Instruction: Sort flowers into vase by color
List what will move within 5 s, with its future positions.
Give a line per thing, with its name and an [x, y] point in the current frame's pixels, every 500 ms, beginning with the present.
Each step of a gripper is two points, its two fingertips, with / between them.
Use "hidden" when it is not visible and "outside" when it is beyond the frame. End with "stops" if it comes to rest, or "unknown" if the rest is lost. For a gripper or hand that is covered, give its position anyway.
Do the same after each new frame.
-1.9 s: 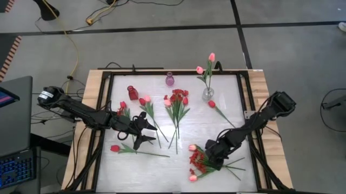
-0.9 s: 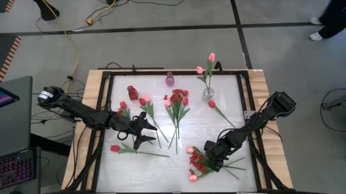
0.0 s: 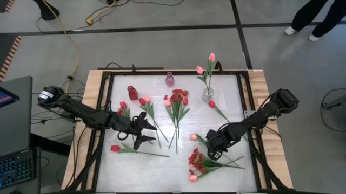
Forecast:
pink tulip: [212, 149] [213, 149] [212, 141] [210, 121] [209, 101] [209, 86] [211, 77] [214, 68] [211, 70] [209, 73] [205, 75]
robot's left gripper: [157, 130]/[156, 139] [157, 130]/[156, 139] [157, 131]/[156, 139] [157, 131]/[156, 139] [157, 130]/[156, 138] [158, 125]/[158, 134] [160, 116]/[161, 125] [161, 112]/[161, 120] stops
robot's right gripper: [216, 150]/[217, 149] [216, 151]/[219, 147] [217, 153]/[219, 149] [214, 151]/[215, 150] [199, 115]/[199, 115] [213, 83]/[213, 82] [214, 73]/[215, 73] [214, 73]/[215, 72] [214, 74]/[215, 74] [209, 77]/[210, 77] [206, 81]/[207, 81]

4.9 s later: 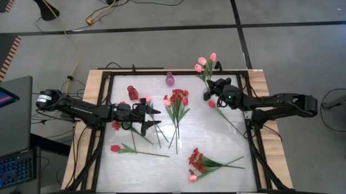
pink tulip: [153, 118] [153, 118] [153, 118] [153, 118] [153, 118] [153, 118] [153, 118] [153, 118] [157, 117] [161, 106] [168, 101]
robot's left gripper: [161, 113]/[161, 121] [161, 114]/[161, 122] [161, 114]/[161, 122] [148, 109]/[152, 114] [146, 115]/[150, 118] [152, 125]/[156, 128] [154, 123]/[158, 125] [153, 123]/[157, 125] [153, 124]/[154, 124] [164, 116]/[164, 116] [162, 101]/[162, 101]
robot's right gripper: [207, 81]/[207, 80] [208, 81]/[210, 80] [213, 82]/[216, 79] [207, 96]/[210, 92] [202, 114]/[203, 110] [199, 123]/[201, 119] [200, 123]/[201, 119] [202, 129]/[203, 125] stops

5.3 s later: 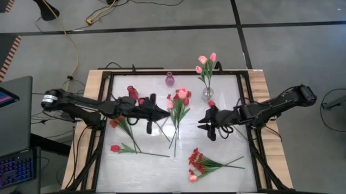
pink tulip: [173, 108] [183, 119] [190, 118] [192, 115] [197, 110] [202, 105] [208, 97] [216, 80] [216, 76] stops
robot's left gripper: [171, 114]/[171, 114] [184, 125]/[184, 125] [187, 125]/[187, 125] [188, 122]/[188, 122] [188, 120]/[188, 120] [188, 118]/[188, 119] [180, 107]/[181, 114] [178, 110]/[179, 117] [178, 110]/[179, 116] [178, 110]/[179, 117] [177, 112]/[178, 119]
robot's right gripper: [197, 127]/[198, 123] [190, 124]/[189, 119] [189, 128]/[188, 119] [189, 126]/[188, 118] [188, 120]/[188, 118] [189, 118]/[188, 118] [206, 99]/[206, 98] [213, 80]/[214, 80] stops

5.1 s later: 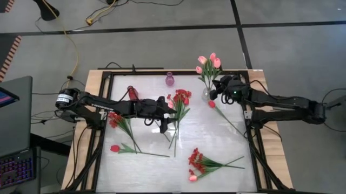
robot's left gripper: [177, 113]/[178, 119] [177, 112]/[178, 119] [177, 113]/[178, 119] [173, 117]/[174, 123] [158, 130]/[158, 136] [163, 130]/[165, 135] [168, 125]/[171, 128] [173, 126]/[177, 129] [173, 125]/[178, 127] [174, 125]/[178, 127] [174, 125]/[175, 125]
robot's right gripper: [212, 81]/[213, 81] [211, 83]/[213, 82] [210, 85]/[215, 82] [212, 92]/[217, 88] [206, 116]/[209, 110] [198, 129]/[200, 122] [196, 131]/[198, 124] stops

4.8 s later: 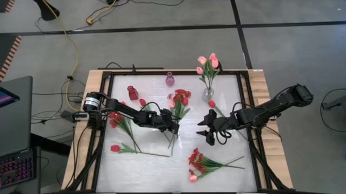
pink tulip: [174, 124] [174, 120] [173, 110] [176, 108] [181, 112] [182, 113] [182, 114] [182, 113] [182, 112] [185, 112] [208, 95]
robot's left gripper: [174, 125]/[175, 126] [175, 123]/[175, 123] [176, 111]/[176, 111] [178, 118]/[178, 118] [183, 120]/[183, 120] [183, 122]/[183, 122] [183, 120]/[183, 120] [183, 119]/[183, 119] [183, 118]/[183, 118] [183, 116]/[182, 122] [167, 104]/[168, 113]
robot's right gripper: [196, 133]/[198, 125] [197, 134]/[198, 126] [196, 134]/[198, 126] [190, 132]/[189, 123] [187, 127]/[186, 118] [183, 132]/[182, 123] [181, 132]/[180, 123] [181, 132]/[179, 122] [179, 125]/[179, 121] [182, 121]/[182, 120] [200, 107]/[200, 107]

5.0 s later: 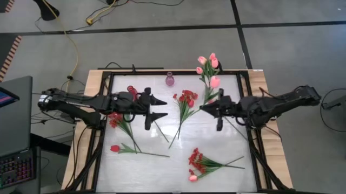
pink tulip: [208, 95] [214, 83] [217, 75] [218, 70] [218, 69] [218, 69] [218, 69] [218, 69] [216, 71] [215, 74] [215, 76]
robot's right gripper: [200, 107]/[200, 107] [208, 91]/[209, 90] [212, 83]/[212, 82] [214, 80]/[214, 79] [214, 80]/[215, 79] [213, 80]/[213, 80] [214, 79]/[214, 79] [213, 79]/[214, 79] [211, 82]/[211, 82] [211, 84]/[211, 84] [211, 86]/[212, 86]

